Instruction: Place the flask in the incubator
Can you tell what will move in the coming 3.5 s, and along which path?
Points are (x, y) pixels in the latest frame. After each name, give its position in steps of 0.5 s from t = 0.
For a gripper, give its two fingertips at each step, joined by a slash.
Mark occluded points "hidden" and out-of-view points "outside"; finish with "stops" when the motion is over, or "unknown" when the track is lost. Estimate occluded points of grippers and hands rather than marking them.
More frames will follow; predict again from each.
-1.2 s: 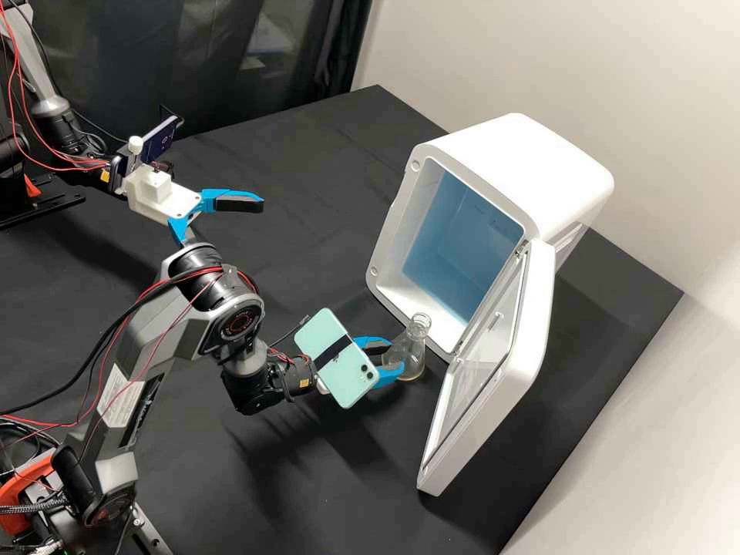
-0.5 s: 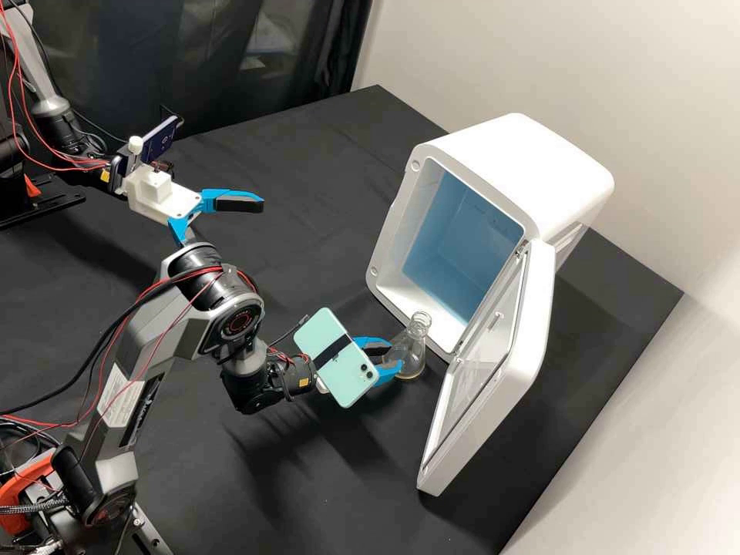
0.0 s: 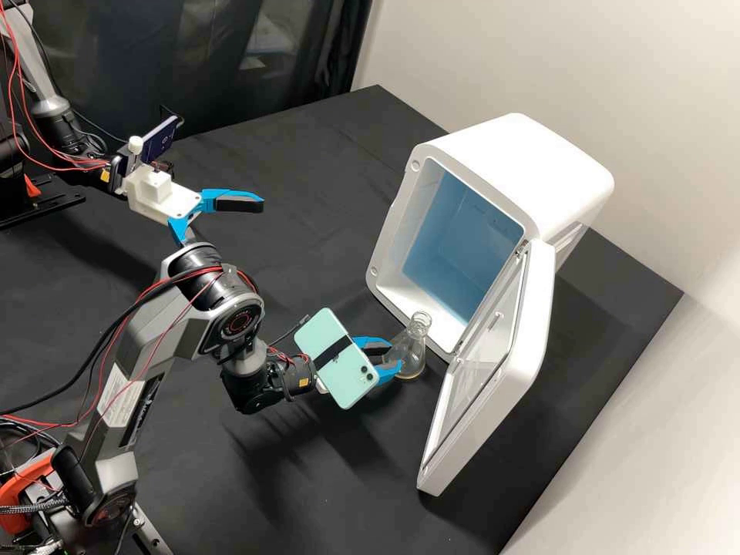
clear glass conical flask: (410, 348) (410, 348) (410, 348) (410, 348) (410, 348) (413, 349) (420, 345) (422, 339)
right gripper: (392, 346)/(402, 363) (392, 346)/(402, 363) (392, 346)/(402, 363) (392, 347)/(401, 365) (391, 348)/(400, 365) (398, 347)/(406, 364) (414, 325)/(423, 344) (417, 301)/(427, 320)

